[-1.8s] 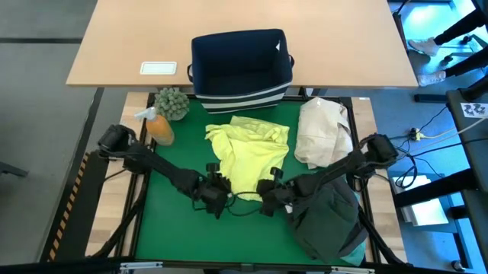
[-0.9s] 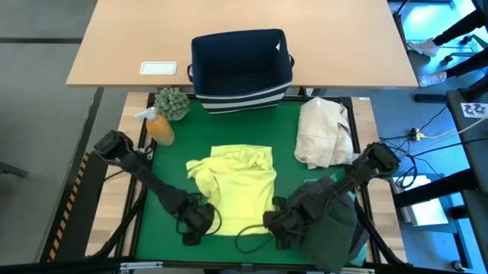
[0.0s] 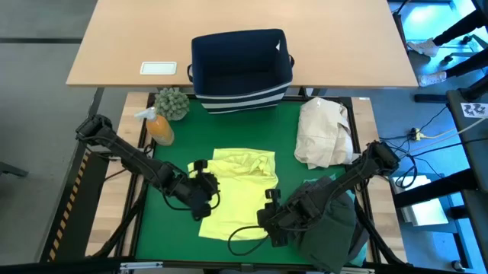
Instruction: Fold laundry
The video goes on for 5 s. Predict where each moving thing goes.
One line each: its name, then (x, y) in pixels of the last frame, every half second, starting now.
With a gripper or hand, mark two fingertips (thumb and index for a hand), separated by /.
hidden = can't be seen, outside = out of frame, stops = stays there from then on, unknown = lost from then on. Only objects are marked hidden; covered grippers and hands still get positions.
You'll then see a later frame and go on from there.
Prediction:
yellow T-shirt: (238, 193) (238, 193) (238, 193) (238, 193) (238, 193) (238, 193) (238, 193) (238, 192) (238, 190) (238, 181) (236, 179)
robot's left gripper: (220, 186)/(220, 192) (224, 180)/(224, 186) (234, 161)/(234, 166) (234, 171)/(233, 175) (234, 169)/(234, 174) (238, 172)/(238, 173) (238, 171)/(238, 176) (239, 164)/(239, 174) (239, 165)/(239, 166) (240, 154)/(240, 154) (237, 148)/(238, 153)
robot's right gripper: (262, 222)/(261, 215) (265, 199)/(266, 192) (266, 173)/(266, 168) (264, 162)/(264, 157) (265, 148)/(266, 143) (264, 146)/(265, 141) (263, 148)/(265, 143) (263, 149)/(264, 144) (264, 149)/(265, 144) (265, 156)/(266, 150) (262, 168)/(262, 163)

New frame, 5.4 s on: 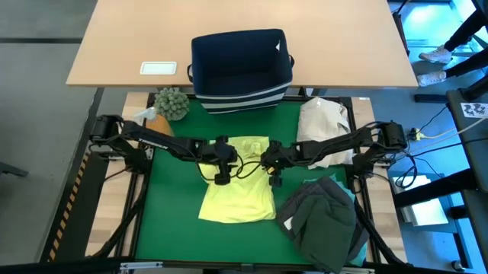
yellow T-shirt: (236, 179) (236, 179) (236, 179) (236, 177) (234, 172) (234, 170) (235, 173) (233, 187) (231, 202) stops
robot's left gripper: (237, 158)/(238, 166) (236, 154)/(237, 162) (234, 155)/(235, 157) (234, 140)/(234, 140) (228, 123)/(228, 124) (221, 122)/(222, 128) (224, 168)/(225, 174) (217, 213)/(217, 220) (216, 196)/(216, 204) (209, 181)/(210, 187) (194, 158)/(196, 164)
robot's right gripper: (262, 169)/(262, 164) (261, 168)/(261, 163) (261, 168)/(261, 163) (261, 169)/(262, 164) (261, 170)/(262, 164) (257, 177)/(257, 172) (257, 199)/(256, 194) (267, 222)/(267, 221) (260, 229)/(260, 228) (251, 212)/(250, 211) (254, 217)/(254, 217)

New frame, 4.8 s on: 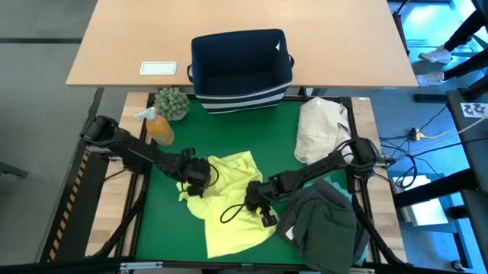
robot's left gripper: (200, 168)/(202, 174) (186, 144)/(189, 150) (189, 176)/(189, 183) (184, 194)/(184, 201) (183, 195)/(184, 202) (184, 183)/(187, 195) (191, 185)/(191, 186) (205, 186)/(205, 186) (223, 188)/(223, 189) (230, 175)/(227, 181) (222, 172)/(221, 180)
robot's right gripper: (253, 214)/(253, 214) (255, 218)/(254, 217) (255, 218)/(255, 217) (255, 218)/(255, 217) (254, 218)/(254, 217) (253, 218)/(253, 218) (253, 218)/(253, 218) (252, 215)/(252, 215) (249, 208)/(249, 207) (249, 209)/(249, 209) (251, 201)/(251, 201)

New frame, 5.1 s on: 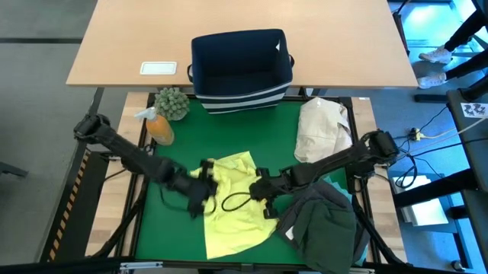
yellow T-shirt: (233, 203) (233, 203) (233, 203) (233, 203) (232, 203) (230, 206) (228, 209) (226, 208) (225, 204) (225, 198) (226, 192)
robot's left gripper: (221, 185)/(219, 192) (222, 239)/(219, 246) (222, 250)/(217, 260) (217, 250)/(211, 266) (215, 234)/(212, 252) (212, 244)/(212, 246) (203, 262)/(203, 263) (196, 247)/(196, 247) (192, 232)/(192, 232) (190, 212)/(190, 212) (190, 197)/(190, 197)
robot's right gripper: (252, 201)/(252, 201) (264, 235)/(261, 230) (269, 246)/(261, 232) (270, 242)/(264, 229) (270, 239)/(265, 226) (268, 231)/(268, 230) (270, 242)/(270, 242) (263, 216)/(263, 216) (261, 200)/(261, 200) (254, 183)/(254, 183) (250, 167)/(250, 167)

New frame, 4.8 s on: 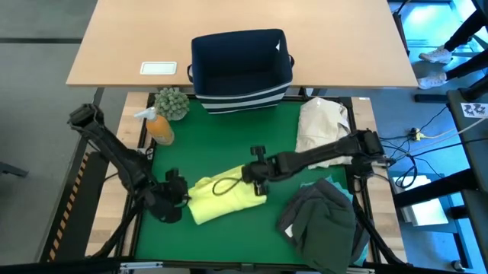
yellow T-shirt: (226, 193) (228, 190) (228, 190) (229, 186) (230, 187) (229, 191) (228, 193) (227, 193) (227, 193) (228, 194) (236, 189)
robot's left gripper: (189, 200)/(189, 200) (191, 194)/(191, 196) (188, 190)/(189, 196) (213, 183)/(214, 189) (220, 195)/(222, 200) (216, 194)/(217, 200) (208, 190)/(210, 196) (215, 175)/(217, 180) (214, 176)/(217, 180) (219, 185)/(221, 189) (210, 167)/(213, 172)
robot's right gripper: (250, 170)/(250, 170) (252, 169)/(252, 168) (256, 166)/(256, 156) (235, 187)/(235, 181) (246, 188)/(246, 188) (246, 188)/(246, 187) (246, 207)/(245, 202) (237, 218)/(234, 199) (235, 208)/(232, 191) (234, 195)/(232, 183) (239, 183)/(239, 181)

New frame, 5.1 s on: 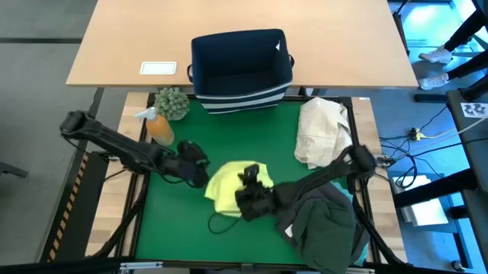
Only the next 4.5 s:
yellow T-shirt: (238, 187) (238, 117) (242, 59) (239, 36) (244, 76) (236, 68) (248, 80) (251, 82) (247, 70) (248, 70)
human hand: outside outside outside (270, 242)/(281, 231) (267, 244)/(266, 224) (264, 238)/(262, 222) (269, 239)/(269, 220) (278, 252)/(276, 231) (279, 251)/(278, 233) (278, 251)/(278, 234)
robot's left gripper: (208, 159)/(211, 164) (203, 143)/(206, 148) (204, 143)/(207, 148) (207, 144)/(210, 149) (209, 148)/(212, 153) (209, 148)/(212, 153) (209, 148)/(212, 153) (209, 148)/(212, 153) (211, 149)/(214, 153) (218, 113)/(222, 119)
robot's right gripper: (239, 177)/(239, 175) (244, 113)/(245, 111) (258, 36)/(260, 35) (252, 20)/(254, 19) (245, 62)/(246, 60) (241, 53)/(242, 51) (245, 69)/(246, 66) (251, 72)/(253, 57) (250, 57)/(253, 46) (251, 52)/(252, 50)

